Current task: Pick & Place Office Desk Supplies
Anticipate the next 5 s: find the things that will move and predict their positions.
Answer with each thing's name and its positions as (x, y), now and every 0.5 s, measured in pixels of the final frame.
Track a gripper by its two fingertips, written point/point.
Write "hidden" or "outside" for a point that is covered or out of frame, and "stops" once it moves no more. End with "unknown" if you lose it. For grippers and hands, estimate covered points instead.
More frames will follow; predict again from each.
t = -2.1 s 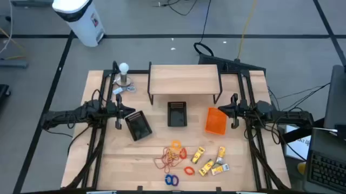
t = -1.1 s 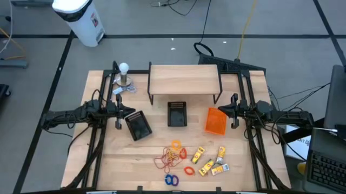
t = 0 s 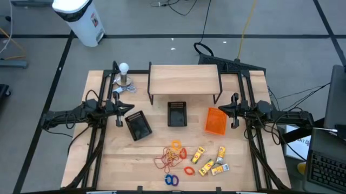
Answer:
robot's left gripper: (134, 105)/(134, 106) (131, 96)/(132, 97) (135, 95)/(136, 95) (140, 101)/(140, 102) (147, 119)/(147, 119) (151, 139)/(151, 140) (157, 153)/(157, 154) (158, 153)/(158, 161) (160, 152)/(160, 159) (158, 154)/(158, 159) (154, 151)/(155, 156)
robot's right gripper: (218, 108)/(218, 108) (222, 102)/(222, 102) (220, 103)/(220, 103) (216, 104)/(216, 104) (215, 104)/(215, 104) (215, 104)/(215, 104) (216, 101)/(216, 101) stops

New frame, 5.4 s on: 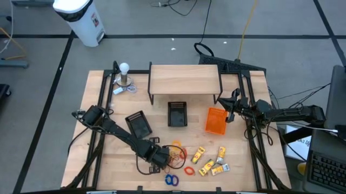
thin red rubber band: (164, 162) (161, 155) (158, 146) (158, 142) (159, 145) (160, 144) (163, 143) (162, 141) (155, 122) (132, 105) (136, 102)
robot's left gripper: (159, 155)/(159, 156) (160, 150)/(160, 150) (149, 136)/(149, 136) (154, 136)/(154, 136) (154, 142)/(154, 142) (157, 141)/(157, 141) (161, 142)/(161, 142) (161, 141)/(161, 141) (142, 115)/(142, 115) (125, 101)/(125, 101) (129, 103)/(129, 103)

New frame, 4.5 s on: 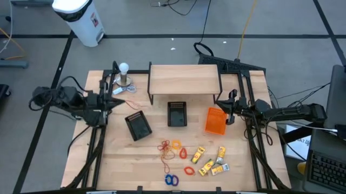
thin red rubber band: (132, 105) (136, 102) (134, 112) (134, 113) (131, 102) (138, 125) (141, 128) hidden hidden (141, 129) (141, 129)
robot's left gripper: (125, 101)/(125, 101) (129, 103)/(129, 103) (130, 107)/(130, 107) (130, 107)/(130, 107) (126, 101)/(126, 101) (133, 115)/(133, 115) (138, 124)/(138, 124) (140, 128)/(140, 128) (141, 128)/(141, 131) (140, 118)/(140, 124) (126, 103)/(126, 103)

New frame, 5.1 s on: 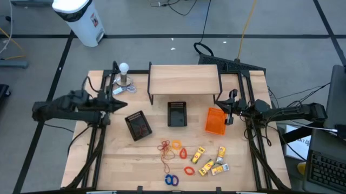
robot's left gripper: (128, 104)/(128, 104) (133, 110)/(133, 110) (136, 114)/(136, 114) stops
robot's right gripper: (215, 103)/(215, 103) (215, 103)/(215, 103) (214, 104)/(214, 104) (204, 108)/(204, 108) (188, 131)/(188, 129) (176, 145)/(175, 141) (174, 151)/(174, 146) (174, 150)/(174, 145) (175, 148)/(175, 144) (177, 145)/(177, 144) (176, 140)/(176, 139)

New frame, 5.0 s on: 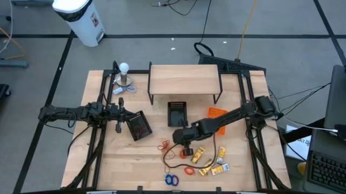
yellow hair tie: hidden (181, 122) (194, 117) (208, 112) (211, 107) (192, 106) (179, 109) hidden hidden (176, 116) (176, 116)
robot's right gripper: (176, 140)/(176, 139) (184, 125)/(184, 125) (210, 110)/(210, 110) (215, 111)/(215, 111) (212, 110)/(212, 110) (190, 107)/(190, 107) (176, 115)/(176, 115) (176, 118)/(176, 118) (176, 119)/(175, 117) (174, 113)/(173, 109) (206, 100)/(206, 99)

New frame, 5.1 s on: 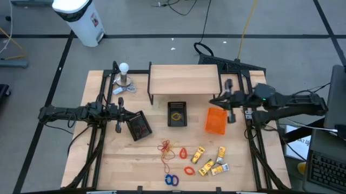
yellow packaged eraser: (198, 155) (198, 155) (198, 155) (198, 155) (198, 155) (198, 155) (198, 155) (198, 155) (198, 155) (197, 151) (197, 147)
robot's right gripper: (212, 99)/(212, 99) (221, 106)/(221, 106) (222, 110)/(222, 110) (219, 112)/(219, 112) (214, 110)/(214, 110) (203, 129)/(203, 126) (198, 151)/(193, 143) (199, 160)/(194, 152) (200, 157)/(195, 151) (200, 156)/(195, 150) (197, 155)/(195, 153)

